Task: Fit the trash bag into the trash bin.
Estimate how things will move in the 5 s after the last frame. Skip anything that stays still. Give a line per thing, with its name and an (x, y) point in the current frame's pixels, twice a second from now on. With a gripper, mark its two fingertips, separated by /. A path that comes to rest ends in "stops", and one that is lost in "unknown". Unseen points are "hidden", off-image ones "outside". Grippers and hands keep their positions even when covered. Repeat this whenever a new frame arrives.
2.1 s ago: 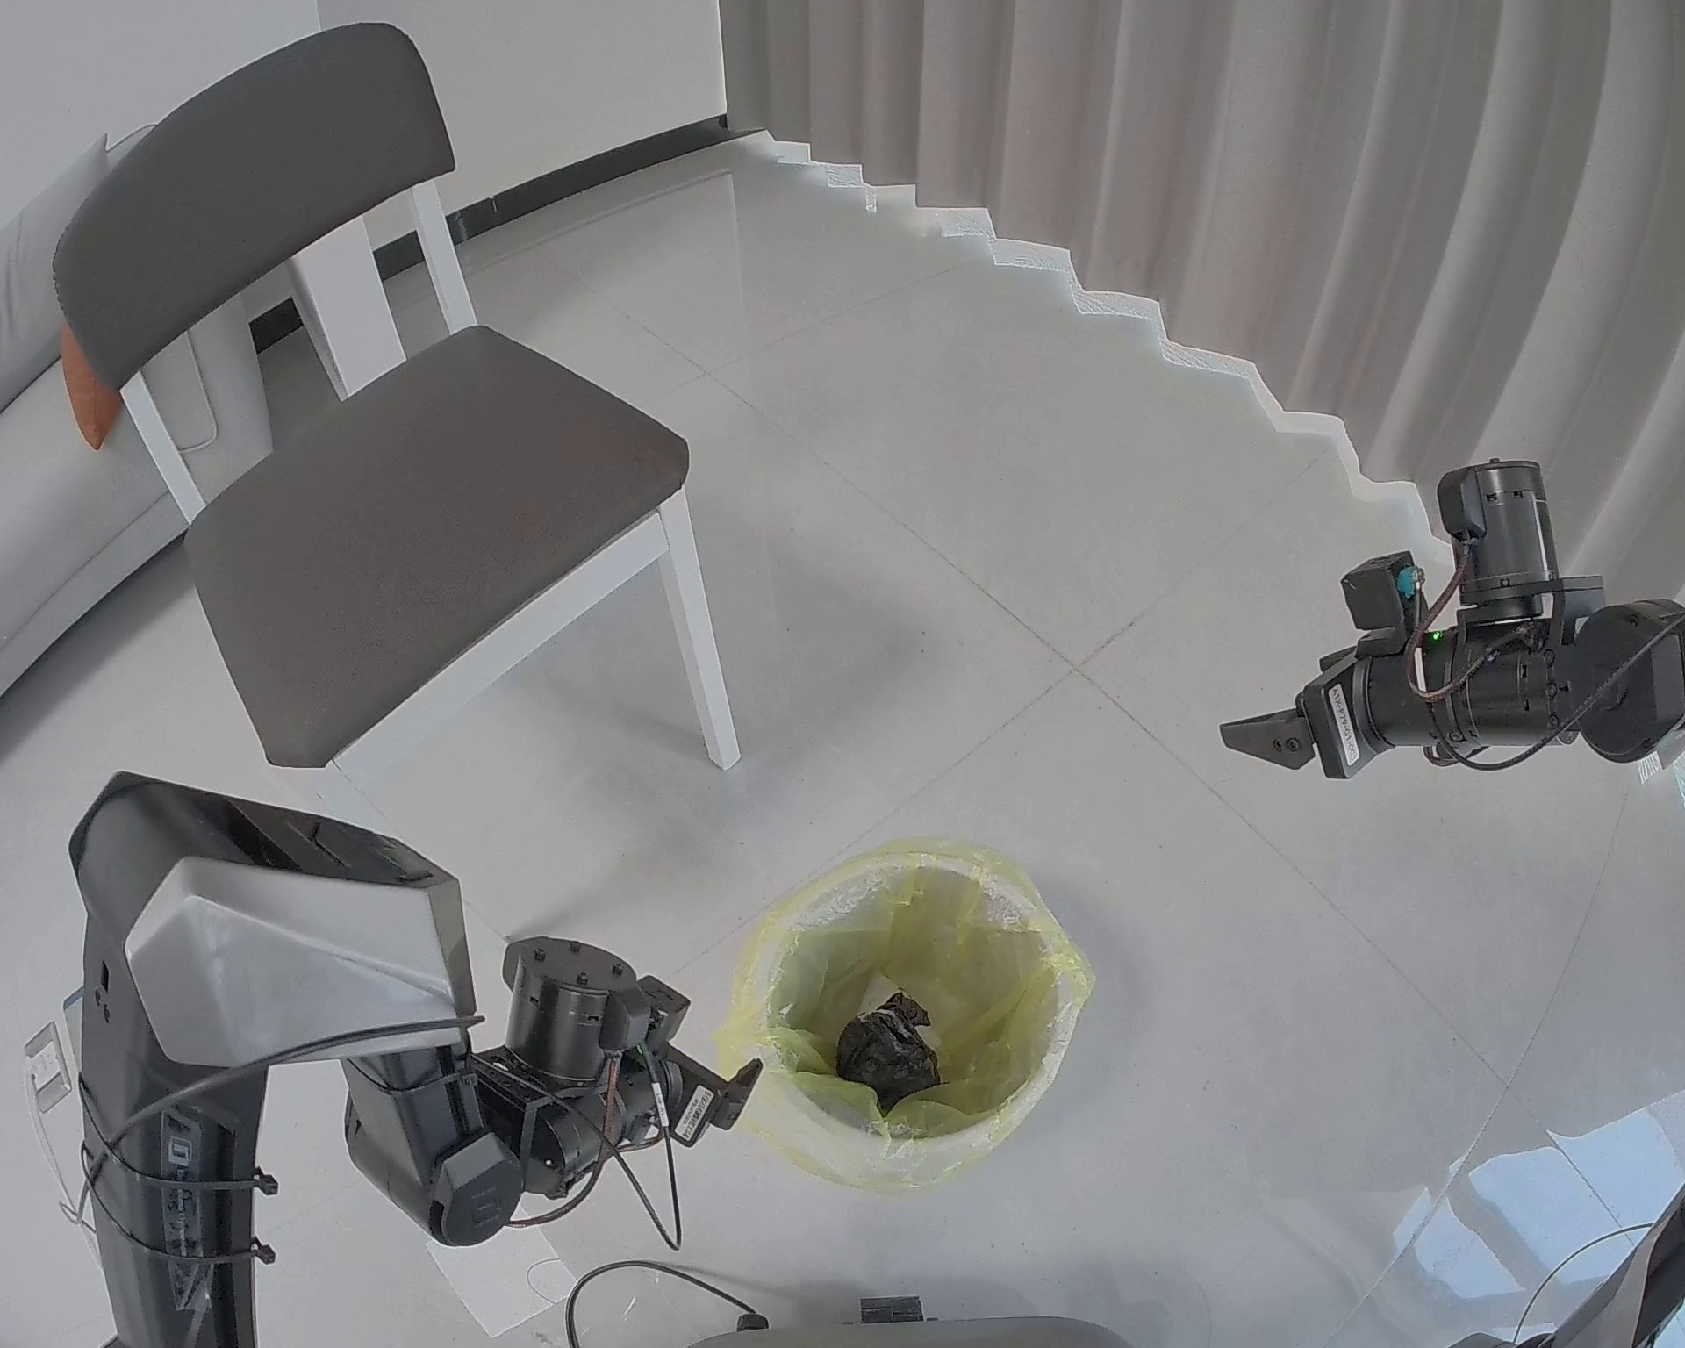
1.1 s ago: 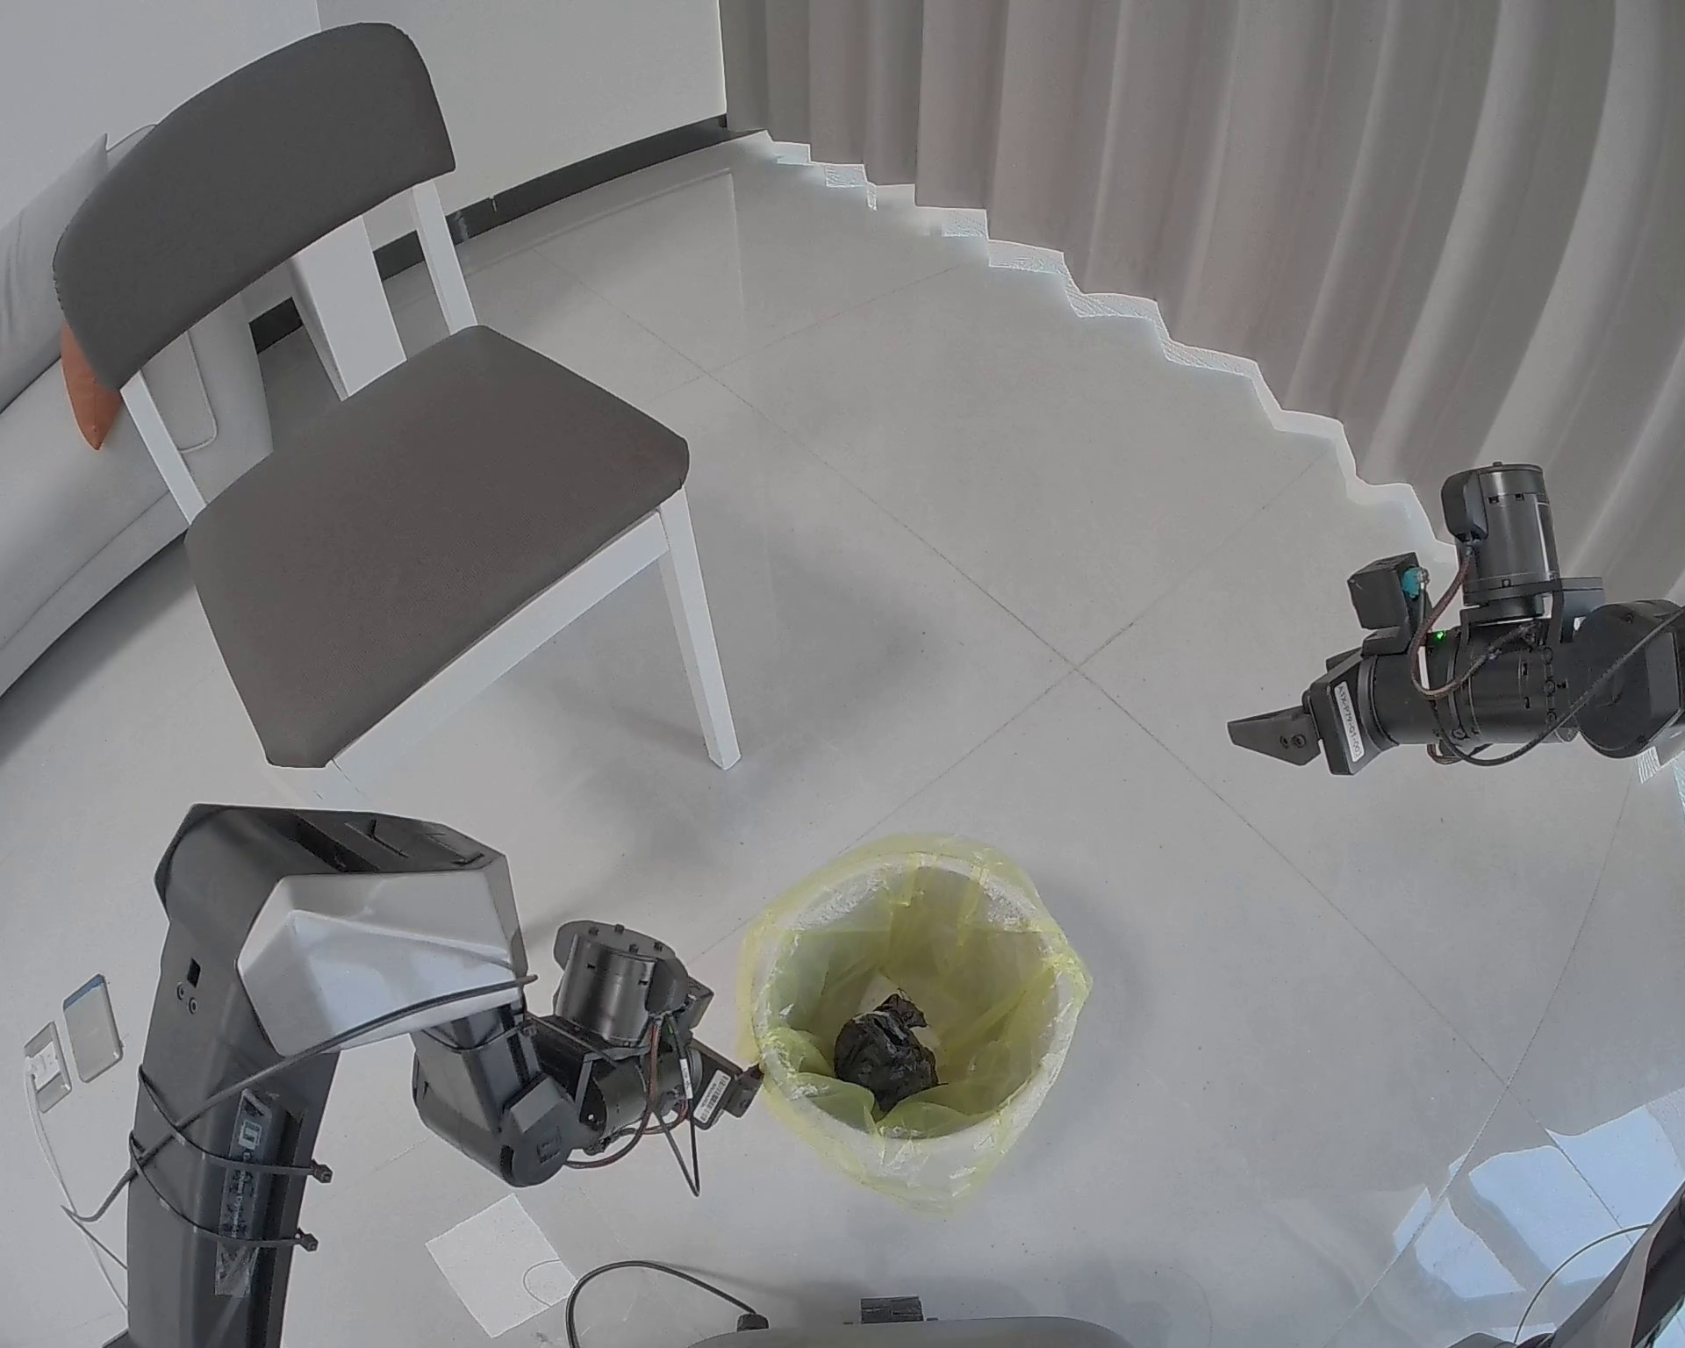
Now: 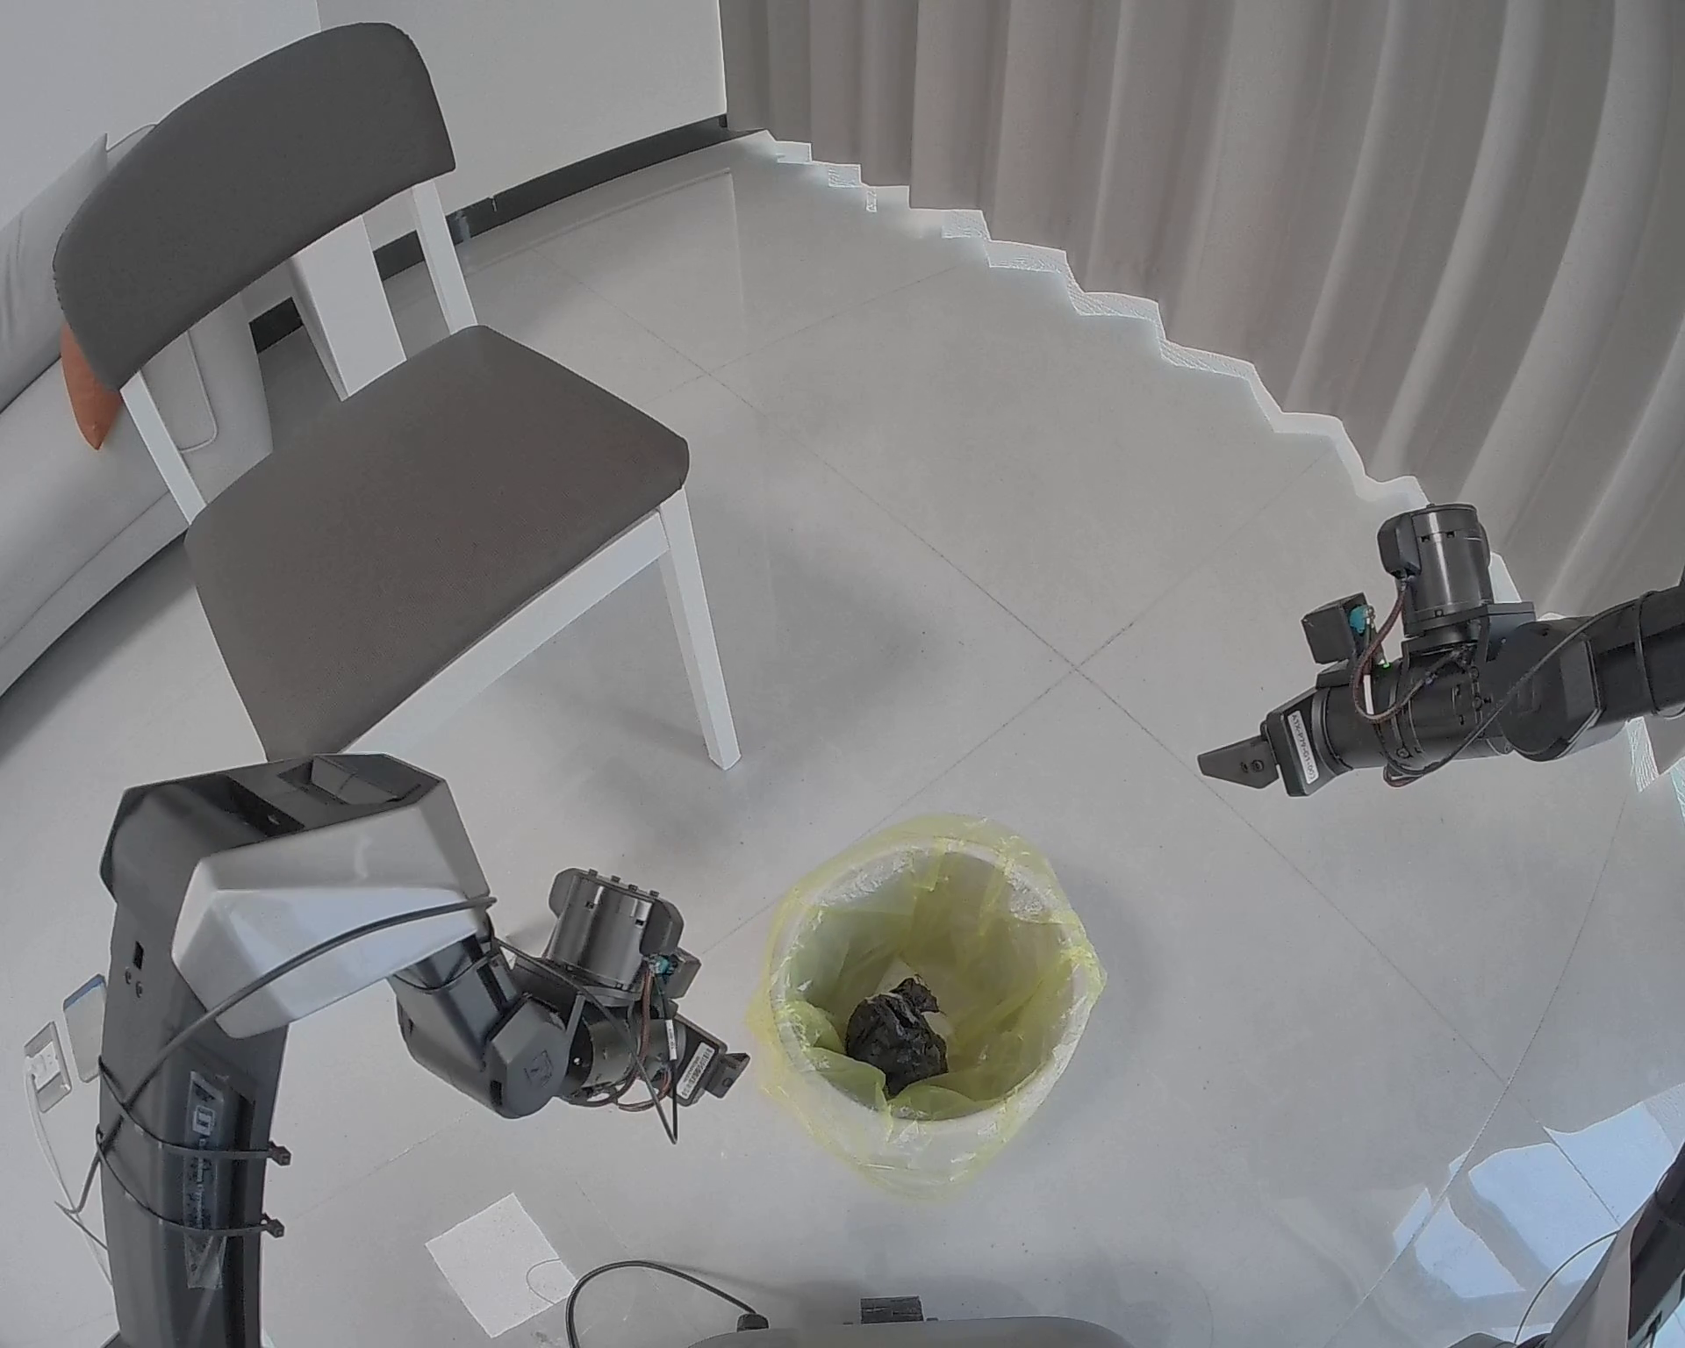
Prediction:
robot's left gripper: (644, 997)/(742, 1064) (612, 937)/(726, 1004) (590, 939)/(708, 1004) (589, 952)/(706, 1018) (590, 950)/(707, 1015) (589, 946)/(707, 1011) stops
robot's right gripper: (1205, 759)/(1298, 708) (1122, 814)/(1213, 782) (1083, 938)/(1166, 893) (1048, 956)/(1130, 906) (1087, 932)/(1092, 929) (1093, 927)/(1098, 925) (1090, 895)/(1095, 892) (1021, 889)/(1079, 853) (1001, 897)/(1077, 851) (1035, 878)/(1042, 874) (1056, 867)/(1059, 865)

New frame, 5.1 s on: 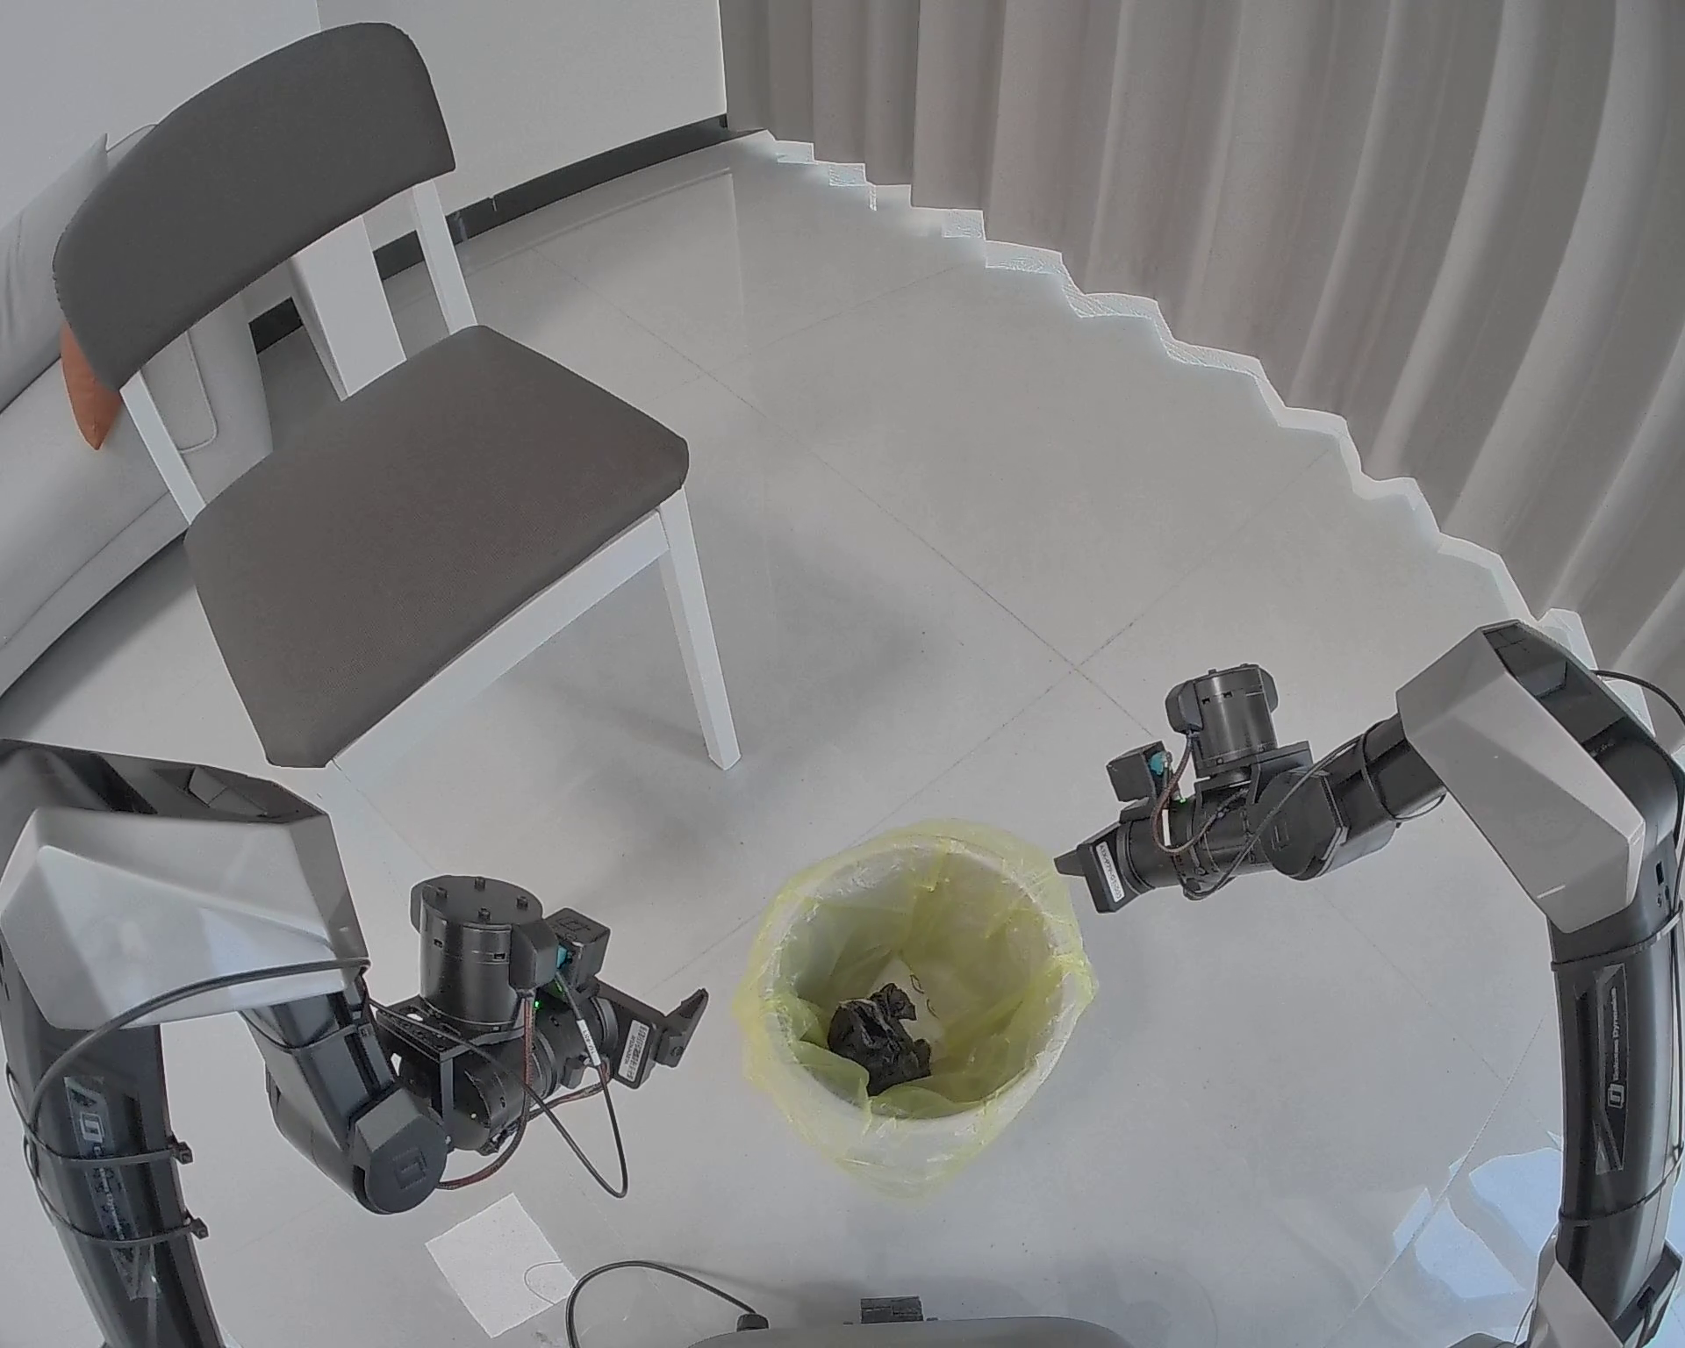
robot's left gripper: (580, 938)/(700, 1002) (580, 939)/(700, 1004) (572, 941)/(693, 1004) (570, 936)/(691, 998) (538, 899)/(663, 956) (437, 841)/(578, 898) (215, 841)/(354, 893) (71, 1012)/(182, 1072) (66, 1114)/(175, 1151) (60, 1119)/(167, 1149) (91, 1132)/(211, 1194)
robot's right gripper: (1059, 863)/(1063, 861) (1052, 860)/(1055, 858) (1009, 895)/(1012, 893) (1035, 895)/(1048, 887) (1133, 819)/(1221, 763) (1380, 721)/(1481, 652) (1643, 825)/outside outside (1609, 1114)/outside (1617, 1101)/outside (1601, 1123)/(1680, 1052)

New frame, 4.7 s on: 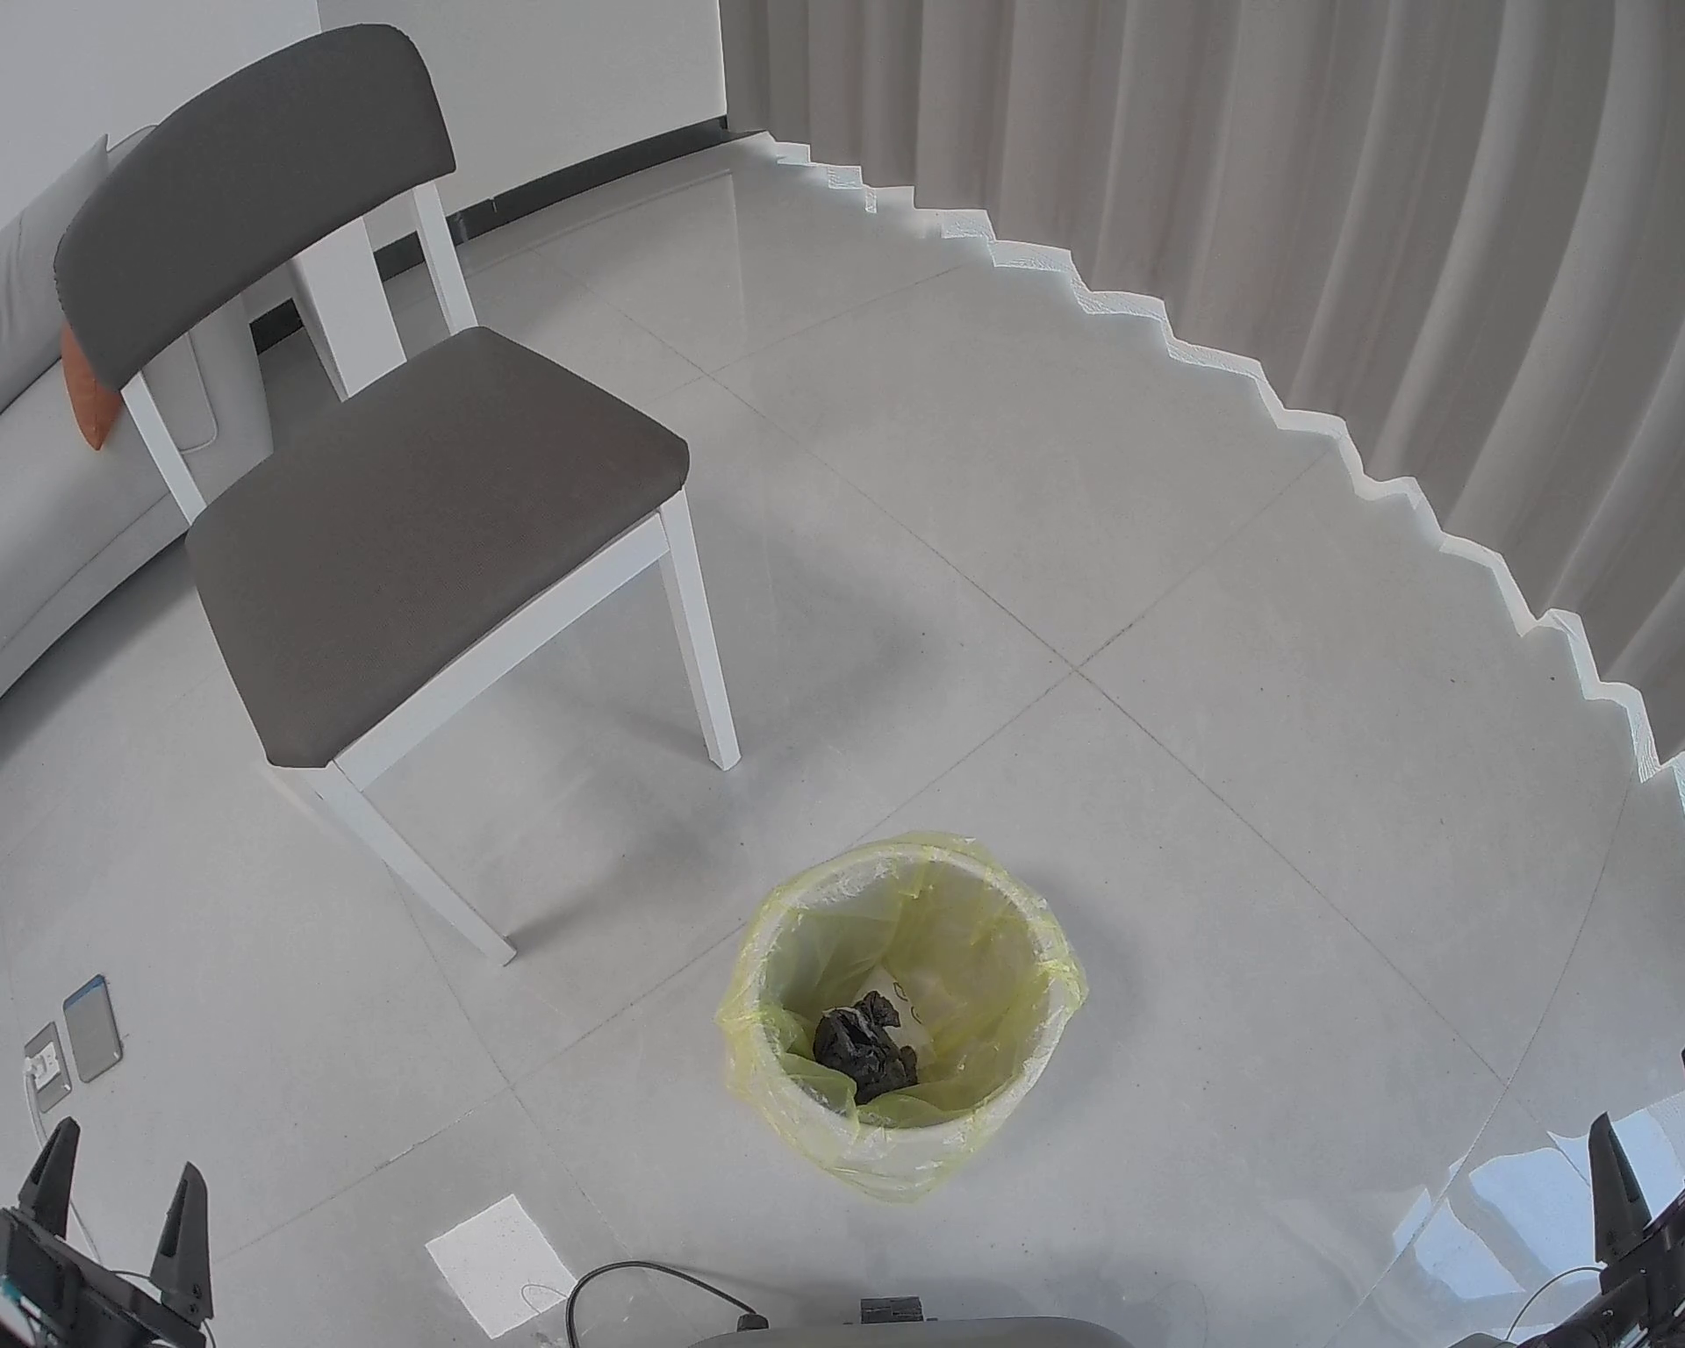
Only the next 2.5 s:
robot's right gripper: (1608, 1113)/outside (1582, 1152)/(1662, 1062) (1625, 1093)/outside (1618, 1101)/outside (1601, 1116)/(1683, 1067) (1602, 1116)/(1683, 1067)

